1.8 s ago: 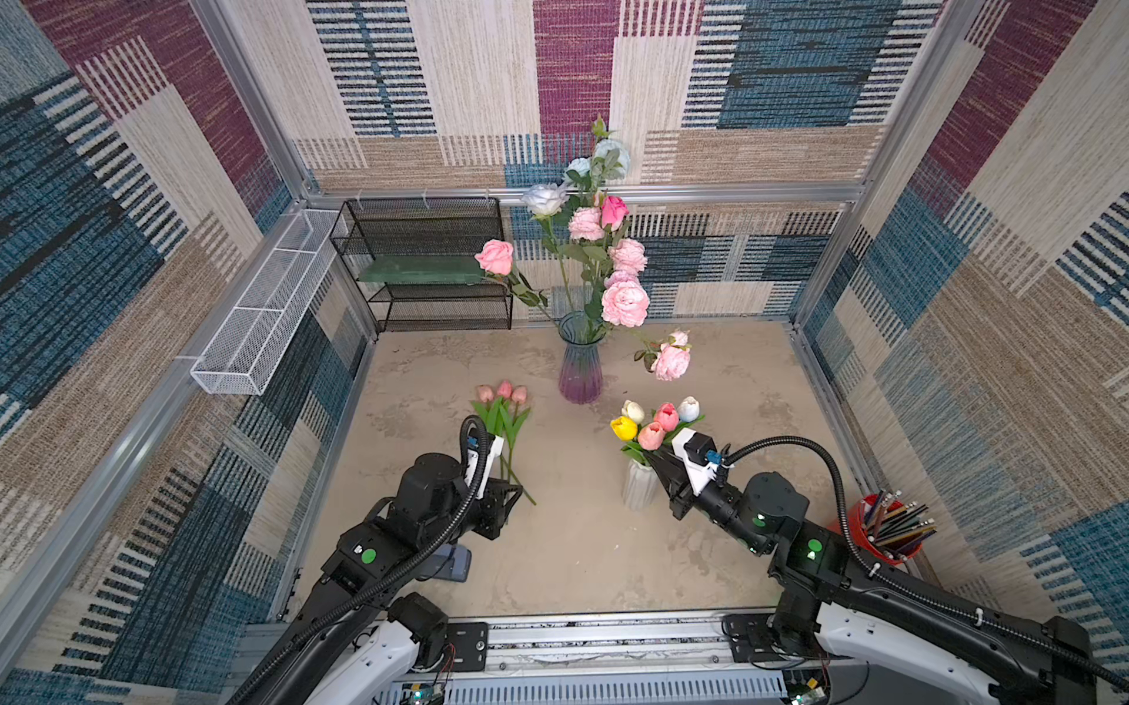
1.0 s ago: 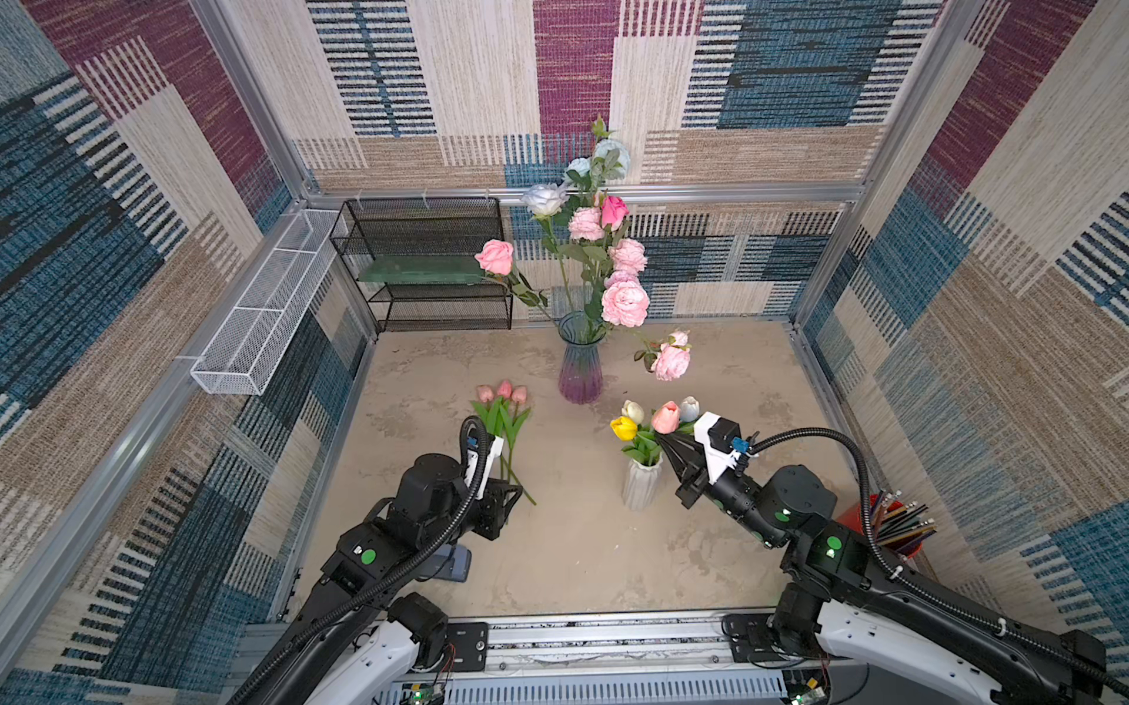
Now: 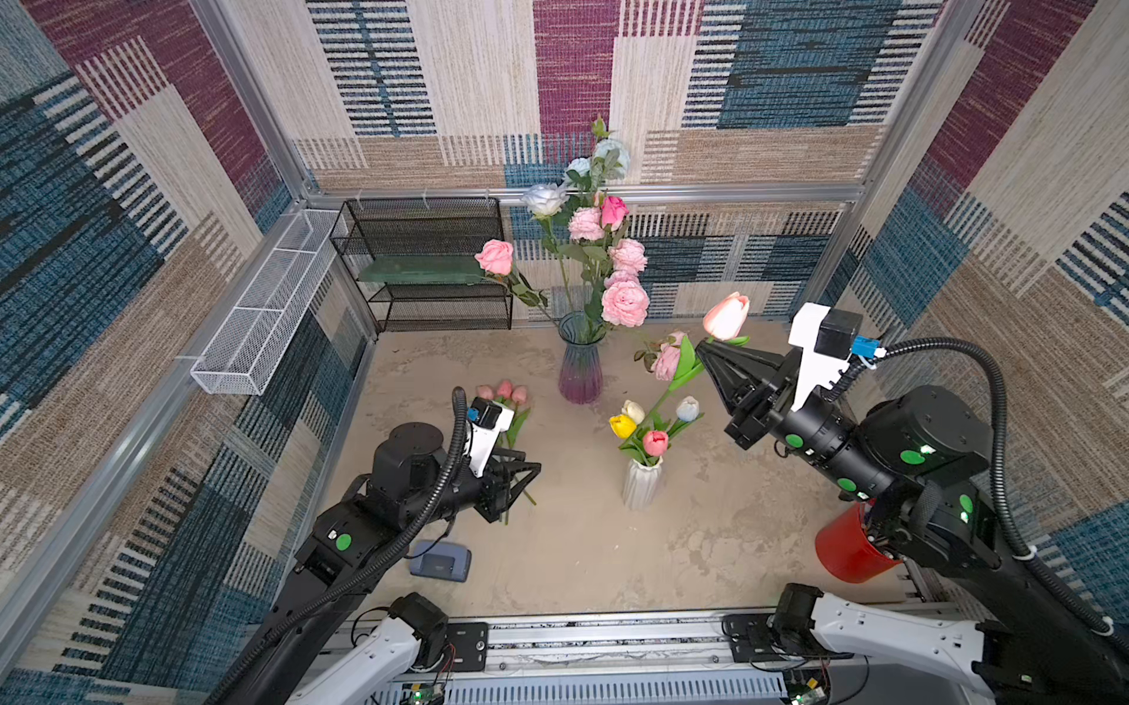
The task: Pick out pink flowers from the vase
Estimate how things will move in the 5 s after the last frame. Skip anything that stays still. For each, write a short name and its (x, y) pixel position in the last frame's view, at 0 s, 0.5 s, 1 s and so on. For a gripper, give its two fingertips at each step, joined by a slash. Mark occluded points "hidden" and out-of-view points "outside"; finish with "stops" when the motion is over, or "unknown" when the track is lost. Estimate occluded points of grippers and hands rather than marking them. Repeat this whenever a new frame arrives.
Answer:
pale pink tulip: (688, 367) (602, 386) (575, 398) (573, 399) (570, 400) (520, 418) (495, 431) (494, 438) stops
robot's left gripper: (526, 457)/(540, 467) (537, 432)/(554, 450) (546, 431)/(562, 449) (568, 448)/(569, 450) (560, 447)/(561, 448) (526, 453)/(527, 454) (507, 457)/(508, 457) (509, 452)/(510, 451) (503, 459)/(507, 458) (495, 448)/(505, 445) (513, 456)/(525, 458)
robot's right gripper: (695, 346)/(696, 345) (613, 355)/(615, 355) (588, 366)/(590, 366) (590, 367)/(592, 368) (611, 368)/(622, 369) (662, 378)/(673, 374) (687, 395)/(698, 386) (703, 401)/(714, 391) (704, 402)/(716, 393) (714, 401)/(726, 391) (711, 444)/(719, 436)

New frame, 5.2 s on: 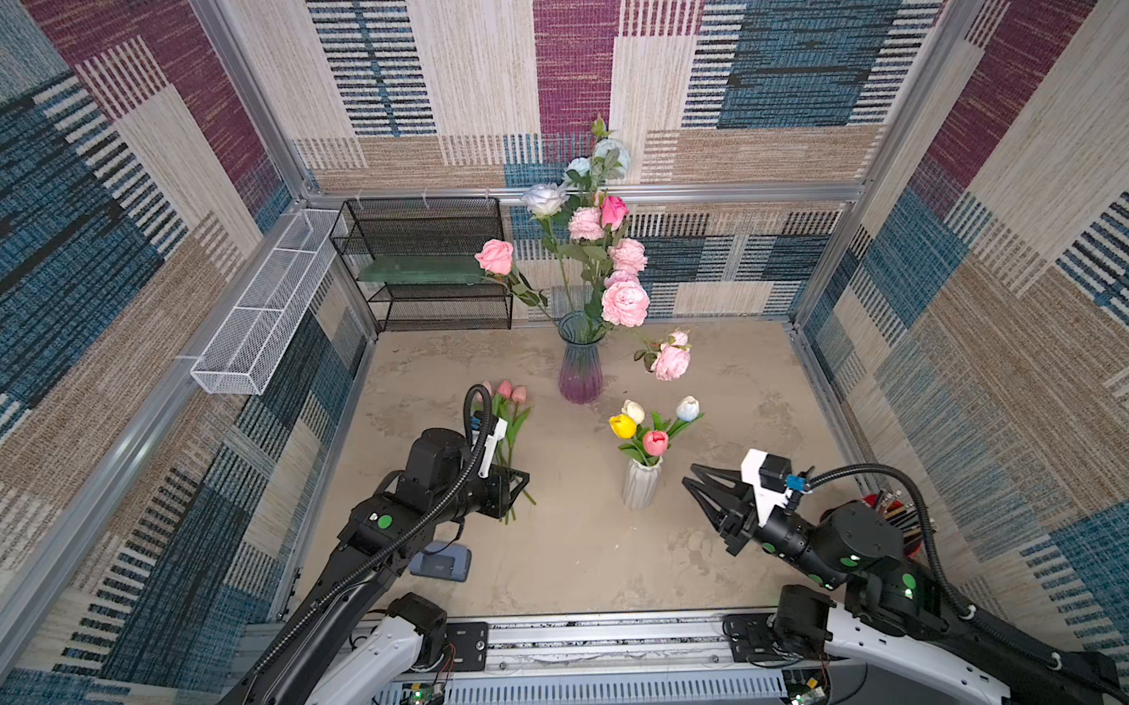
deep pink tulip: (647, 458) (647, 458) (647, 458) (647, 458) (647, 457) (651, 448) (668, 418) (681, 376) (647, 376) (618, 394) (618, 399)
robot's left gripper: (515, 474)/(527, 478) (513, 488)/(526, 493) (514, 487)/(526, 493) (513, 487)/(525, 492) (512, 486)/(524, 491) (511, 486)/(524, 491) (511, 486)/(524, 491) (520, 459)/(533, 467) (548, 443)/(564, 459) (580, 446)/(594, 465) (587, 449)/(590, 452)
robot's right gripper: (682, 480)/(689, 469) (664, 490)/(667, 485) (658, 468)/(665, 460) (652, 455)/(660, 446) (646, 456)/(653, 447) (654, 442)/(655, 440) (675, 400)/(676, 398) (699, 355)/(700, 354) (662, 348)/(662, 347) (634, 362)/(635, 362) (638, 367)/(638, 367)

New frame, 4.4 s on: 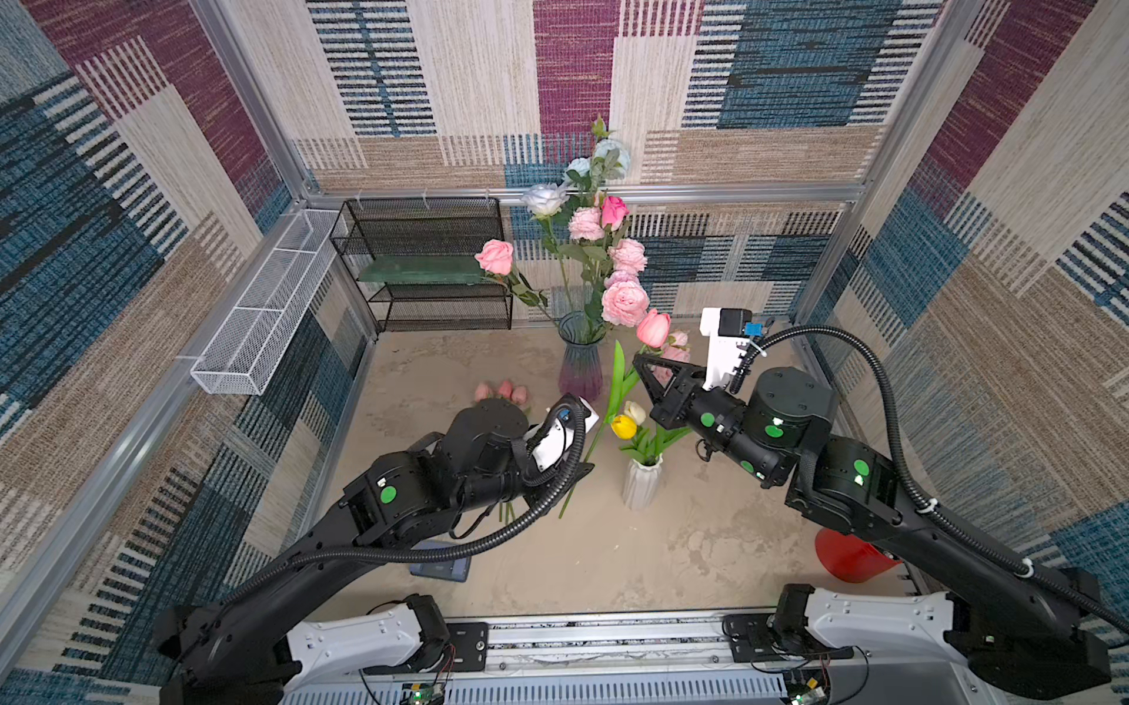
deep pink tulip: (617, 393) (618, 398) (619, 402) (619, 407) (538, 407) (500, 423) (489, 438) stops
robot's left gripper: (575, 446)/(591, 467) (586, 447)/(591, 454) (587, 451)/(588, 452) (581, 453)/(582, 454) (524, 447)/(526, 448) (503, 452)/(504, 451) (499, 458)/(500, 457) (498, 461)/(501, 459) (496, 452)/(505, 447) (509, 464)/(522, 466) (501, 483)/(514, 487)
robot's right gripper: (635, 360)/(636, 360) (636, 366)/(637, 367) (639, 370)/(640, 370) (636, 371)/(646, 373) (672, 385)/(683, 382) (695, 394)/(706, 388) (709, 396)/(722, 390) (707, 398)/(721, 393) (720, 415)/(733, 407) (636, 526)/(645, 511) (637, 532)/(644, 524)

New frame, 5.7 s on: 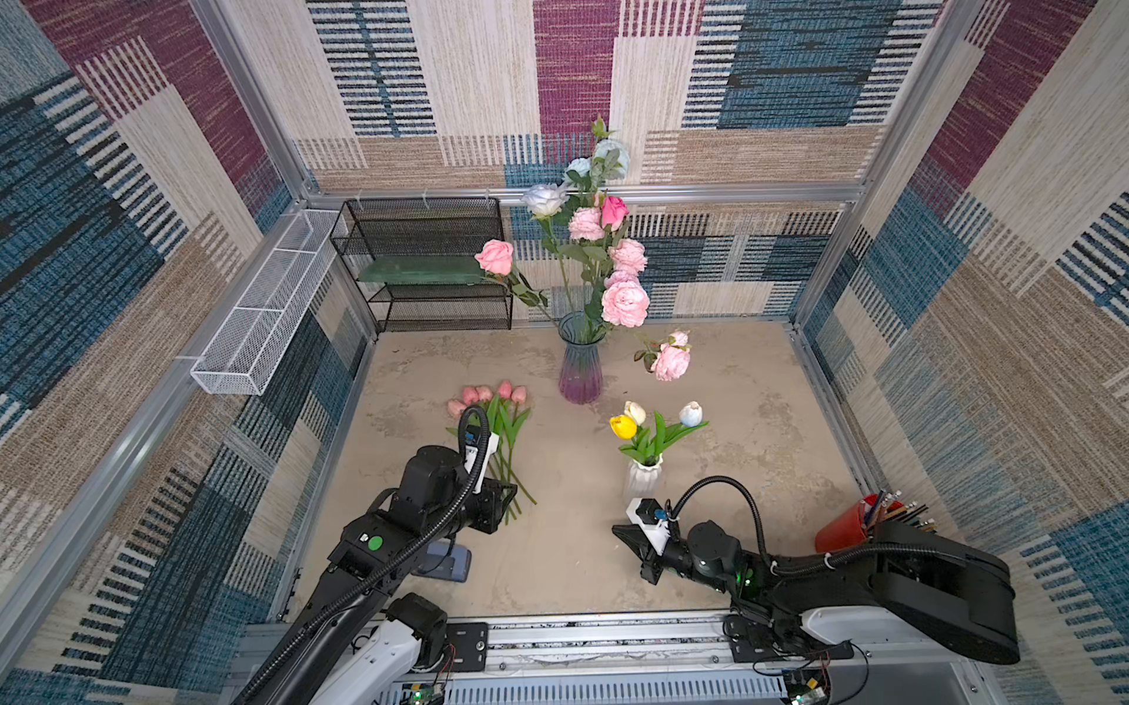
white ribbed vase with tulips: (646, 458) (646, 458) (646, 458) (646, 458) (646, 458) (646, 458) (647, 457) (660, 450) (719, 423) (763, 376) (761, 351)
robot's right gripper: (614, 530)/(614, 529) (616, 510)/(616, 509) (614, 500)/(615, 499) (621, 515)/(639, 494) (654, 484)/(687, 458) (632, 493)/(664, 465) (630, 480)/(656, 456) (633, 478)/(651, 459) (695, 437)/(721, 426) (729, 387)/(756, 389) (733, 368)/(760, 372)

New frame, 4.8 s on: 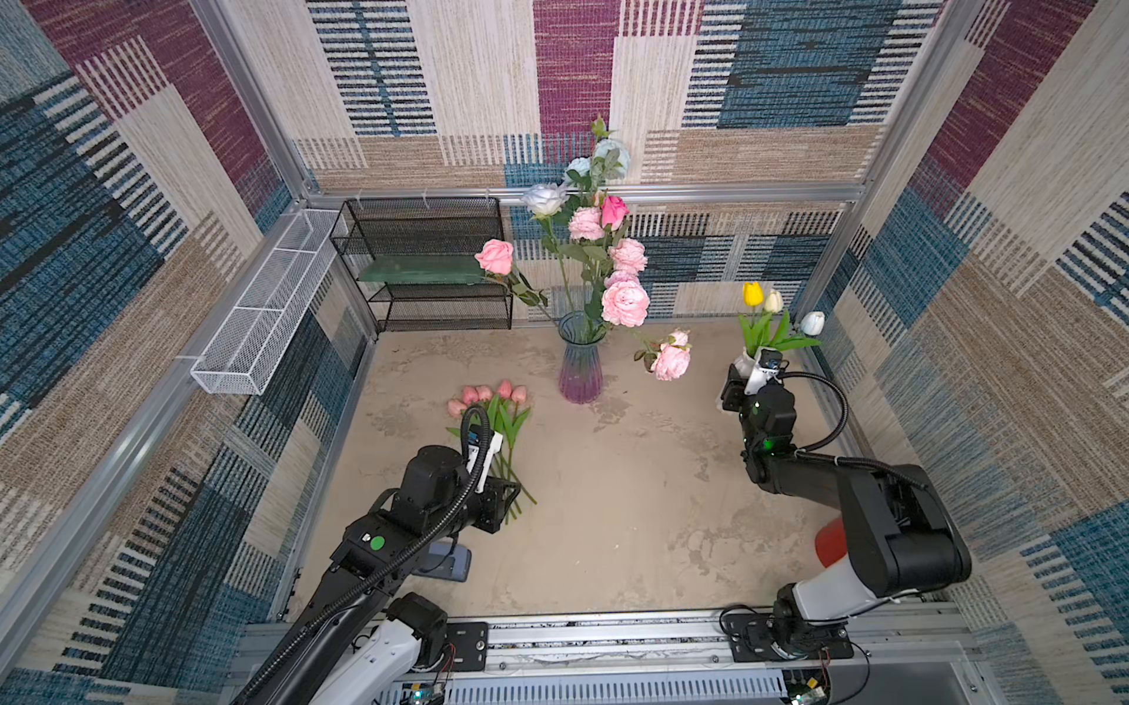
robot's right gripper: (733, 366)/(760, 370) (737, 372)/(764, 376) (737, 366)/(778, 375) (751, 372)/(796, 385) (661, 418)/(708, 413) (646, 402)/(668, 388) (620, 384)/(634, 372) (628, 375)/(644, 362) (605, 351)/(615, 339) (596, 337)/(601, 331) (602, 328)/(604, 325)

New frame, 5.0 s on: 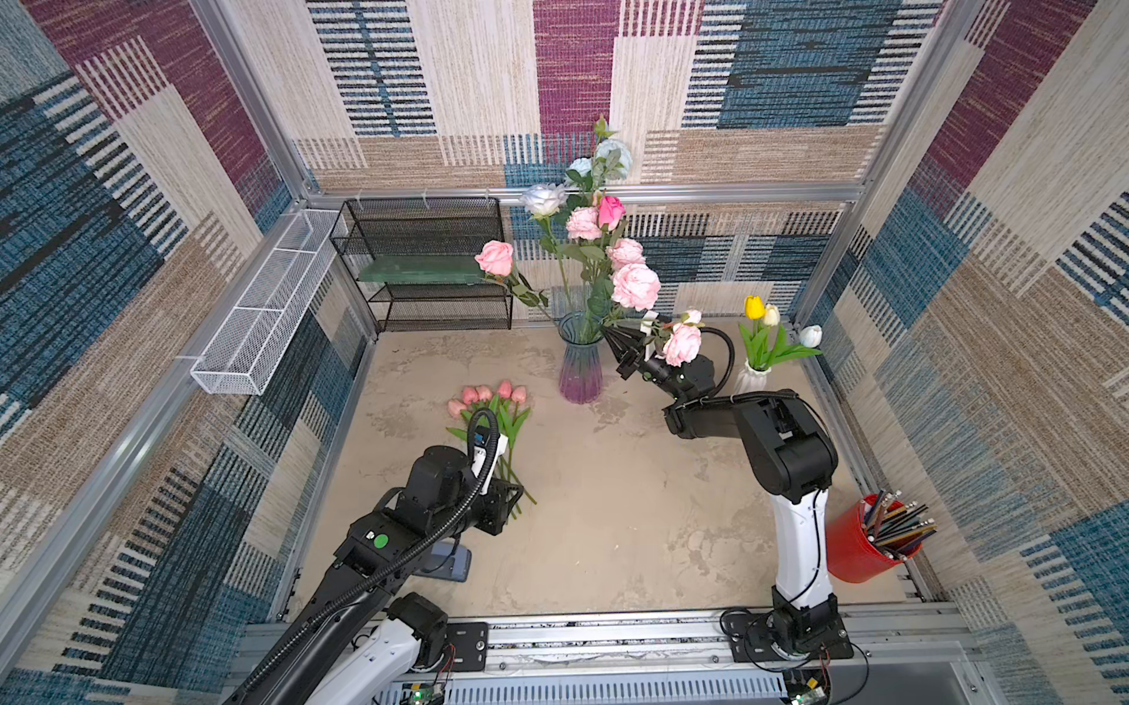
branched pink peony stem: (637, 317) (654, 286) (658, 252) (661, 215) (676, 186) (645, 246) (622, 295) (616, 312) (611, 323) (530, 331) (448, 371)
robot's left gripper: (509, 486)/(522, 490) (510, 486)/(522, 491) (510, 486)/(523, 491) (509, 486)/(522, 491) (509, 485)/(521, 490) (503, 479)/(522, 487) (542, 421)/(562, 433) (571, 398)/(588, 411) (581, 409)/(582, 411) (540, 424)/(542, 425) (468, 448)/(470, 448)
robot's right gripper: (604, 326)/(606, 323) (615, 295)/(618, 291) (615, 276)/(618, 273) (622, 254)/(624, 252) (632, 236)/(634, 235) (606, 305)/(607, 304) (589, 355)/(590, 354) (582, 371)/(583, 370) (577, 382)/(578, 381) (594, 403)/(605, 383) (619, 419)/(631, 395)

